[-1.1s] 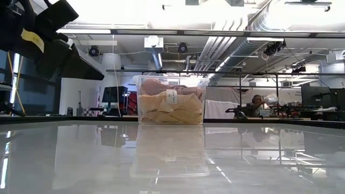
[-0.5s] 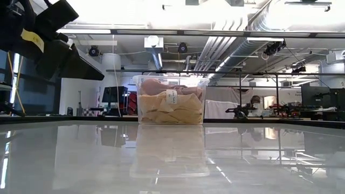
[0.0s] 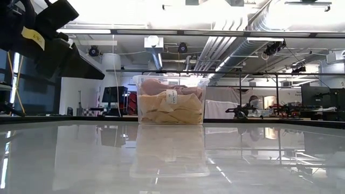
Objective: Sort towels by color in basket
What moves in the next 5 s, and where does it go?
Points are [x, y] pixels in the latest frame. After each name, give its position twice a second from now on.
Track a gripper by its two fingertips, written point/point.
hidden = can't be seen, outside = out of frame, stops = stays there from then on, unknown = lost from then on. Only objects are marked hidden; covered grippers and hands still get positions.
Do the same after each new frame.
clear bin of green towels: hidden [341, 53] [337, 60] [330, 73] [322, 79] [317, 81] [317, 81] [318, 81] [323, 84] stops
robot's left gripper: [102, 74]/[104, 76] [104, 74]/[106, 76] [105, 74]/[107, 77] [107, 72]/[108, 75] [107, 72]/[108, 75] [107, 72]/[109, 74] [113, 66]/[115, 68] [119, 68]/[121, 69] [119, 68]/[121, 69] [137, 33]/[136, 31] [101, 17]/[101, 16]
robot's right gripper: outside outside outside outside [344, 36]/outside [311, 42]/[317, 46] outside [259, 69]/[255, 75] [212, 38]/[211, 43] [228, 24]/[227, 26] [254, 32]/[254, 33]

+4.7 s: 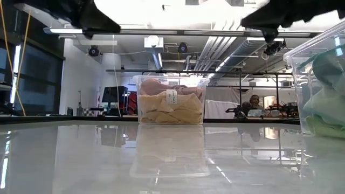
robot's left gripper: [122, 32]/[122, 30] [91, 20]/[91, 20] [86, 42]/[86, 42] [89, 44]/[89, 44] [90, 50]/[90, 50] stops
robot's right gripper: [241, 21]/[240, 23] [256, 35]/[255, 36] [264, 25]/[263, 27] [277, 21]/[276, 22] [280, 41]/[278, 42] [278, 44]/[277, 45] stops

